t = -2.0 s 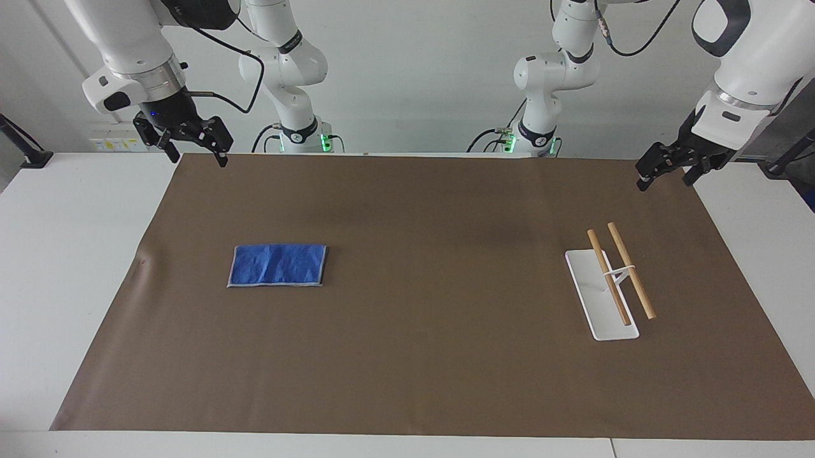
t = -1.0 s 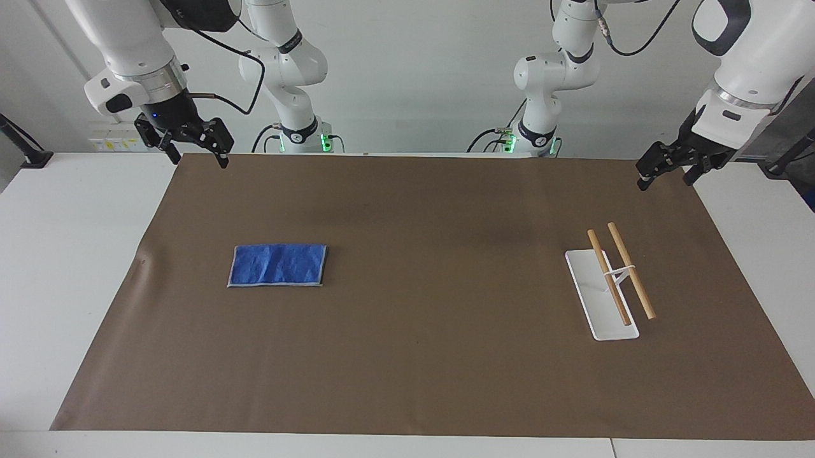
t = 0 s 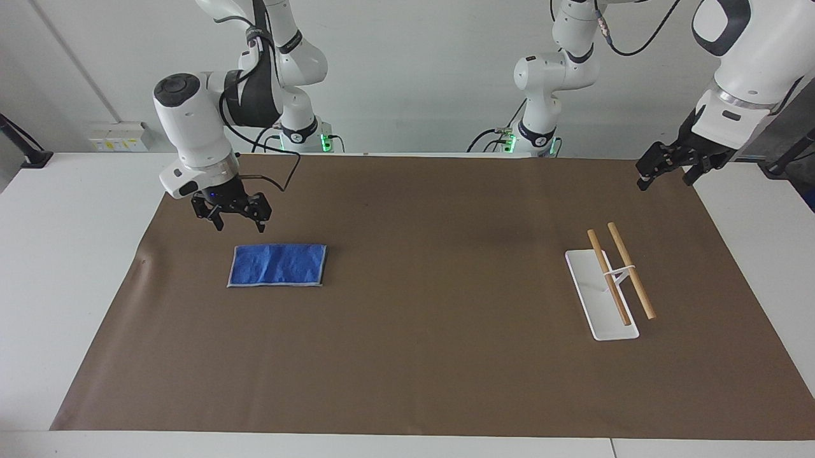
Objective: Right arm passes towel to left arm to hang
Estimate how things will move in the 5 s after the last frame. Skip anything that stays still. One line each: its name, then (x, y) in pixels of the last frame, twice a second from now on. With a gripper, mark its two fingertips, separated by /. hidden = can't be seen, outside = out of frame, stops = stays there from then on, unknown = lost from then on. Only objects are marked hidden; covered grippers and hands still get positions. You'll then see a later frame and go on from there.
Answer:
blue towel: (278, 265) (278, 265) (278, 265) (278, 265) (277, 265) (284, 269) (323, 269) (379, 260) (427, 251) (481, 244) (509, 244)
robot's left gripper: (645, 186)/(687, 181) (644, 186)/(686, 181) (645, 184)/(687, 180) (644, 183)/(688, 180) (643, 183)/(687, 180) (641, 183)/(685, 180) (633, 189)/(673, 184) (635, 213)/(664, 200) (626, 228)/(640, 209) (616, 231)/(622, 210) (606, 237)/(603, 216)
robot's right gripper: (222, 229)/(260, 231) (242, 256)/(276, 258) (248, 258)/(282, 258) (254, 260)/(279, 259) (272, 263)/(274, 263) (281, 258)/(283, 258) (329, 252)/(331, 252) (392, 243)/(393, 242) (449, 234)/(450, 234) (483, 235)/(483, 235) (500, 238)/(500, 239)

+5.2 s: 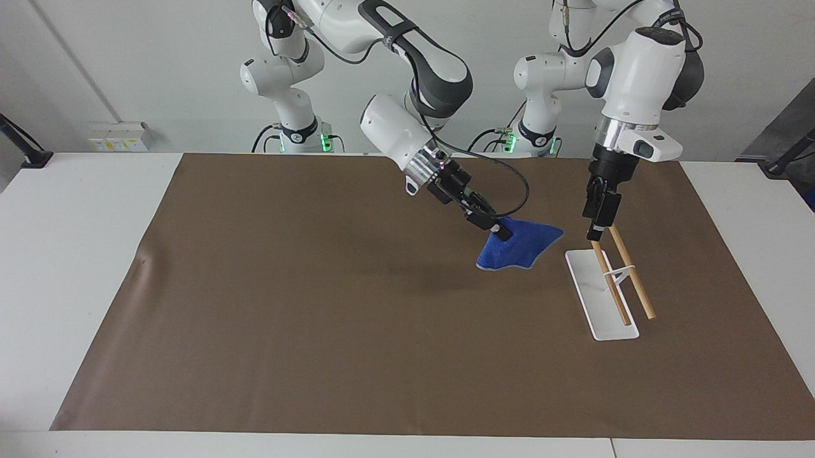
blue towel: (518, 244) (529, 252) (529, 251) (526, 249) (535, 252) (543, 254) (548, 257) (582, 261) (617, 262) (635, 258) (646, 256)
robot's left gripper: (595, 238)/(589, 217) (569, 240)/(560, 221) (561, 248)/(553, 229) (556, 249)/(553, 238) (558, 246)/(558, 246) (563, 248)/(563, 248) (574, 252)/(575, 251) (609, 257)/(609, 257) (644, 259)/(644, 258) (652, 251)/(652, 251) (674, 245)/(675, 245)
robot's right gripper: (508, 238)/(508, 239) (520, 248)/(520, 249) (528, 242)/(528, 243) (528, 242)/(528, 243) (527, 243)/(527, 244) (510, 248)/(515, 253) (429, 287)/(448, 284) (377, 311)/(406, 304) (307, 322)/(344, 314) (244, 294)/(284, 289) (219, 249)/(259, 252)

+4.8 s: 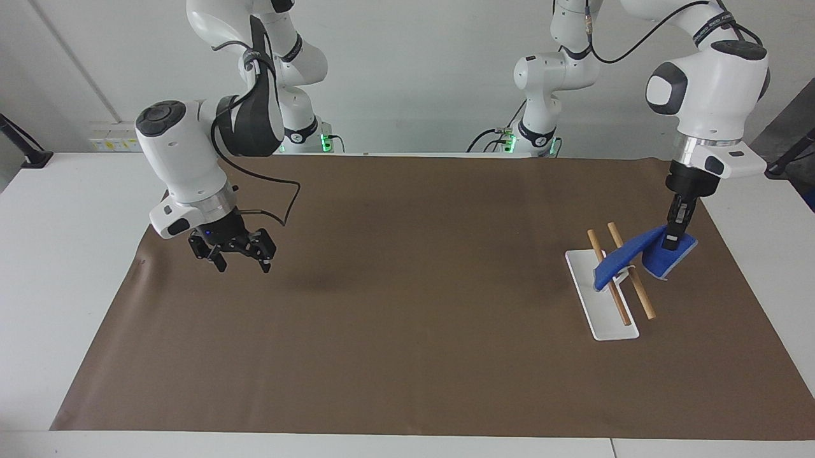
blue towel: (644, 254) (647, 258) (644, 268) (642, 276) (640, 279) (636, 279) (632, 278) (631, 277) (623, 279) stops
robot's left gripper: (669, 247)/(669, 246) (680, 246)/(680, 245) (685, 260)/(685, 260) (684, 276)/(684, 275) (679, 283)/(680, 283) (674, 285)/(674, 284) (665, 285)/(665, 285) (663, 288)/(664, 286) (670, 293)/(677, 275) (678, 294)/(685, 274) (661, 278)/(679, 261)
robot's right gripper: (224, 269)/(265, 270) (189, 221)/(229, 227) (172, 184)/(213, 191) (177, 179)/(218, 186) (177, 181)/(219, 185) (182, 182)/(224, 185) (177, 181)/(219, 185) (170, 169)/(215, 174) stops

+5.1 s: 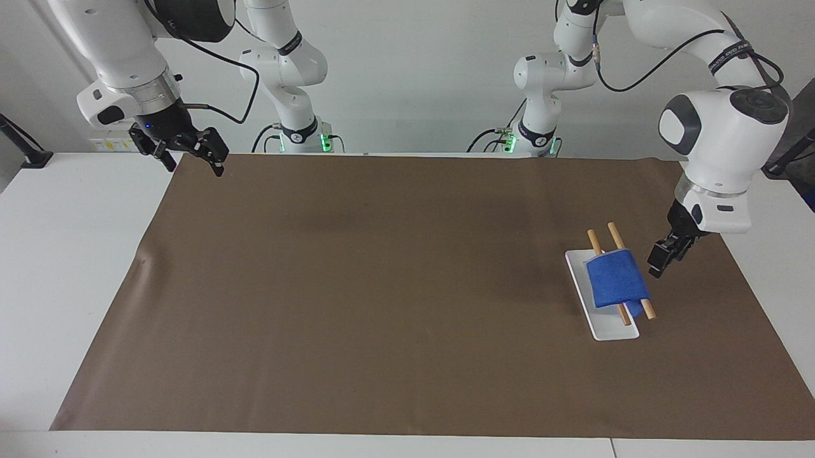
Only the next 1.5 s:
robot's left gripper: (657, 273)/(677, 257) (631, 245)/(655, 234) (630, 210)/(657, 204) (625, 201)/(666, 193)

